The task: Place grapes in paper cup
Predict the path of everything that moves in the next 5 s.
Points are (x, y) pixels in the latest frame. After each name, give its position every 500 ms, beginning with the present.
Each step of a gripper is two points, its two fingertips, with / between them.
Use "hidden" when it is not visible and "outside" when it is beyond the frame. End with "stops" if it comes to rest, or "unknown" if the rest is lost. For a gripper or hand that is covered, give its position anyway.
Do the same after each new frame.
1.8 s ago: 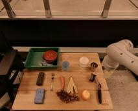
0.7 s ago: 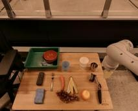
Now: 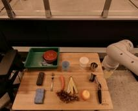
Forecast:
bunch of purple grapes: (67, 97) (67, 97) (67, 97) (67, 97) (67, 97) (67, 97) (67, 97) (67, 97) (65, 99) (64, 100) (63, 100)
robot's right gripper: (105, 78)/(102, 65) (106, 78)/(102, 65) (102, 77)/(98, 65) (94, 86)/(89, 72) (90, 91)/(85, 76) (89, 92)/(83, 77) (79, 99)/(73, 85) (75, 103)/(69, 90) (70, 106)/(64, 93) (68, 106)/(63, 96) (66, 102)/(65, 100)

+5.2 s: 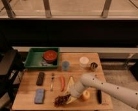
bunch of purple grapes: (62, 100) (66, 89) (75, 77) (86, 73) (89, 73) (93, 72) (102, 68) (103, 60) (95, 58) (90, 56) (87, 57)
robot's right gripper: (66, 100)/(65, 99) (69, 88)/(68, 87) (78, 76)/(78, 75) (91, 74)/(90, 73) (93, 74)/(92, 73) (96, 74)/(96, 73) (108, 70)/(108, 69) (107, 61)/(107, 60) (100, 59)/(100, 58) (94, 56)/(94, 56) (92, 60)/(90, 53)

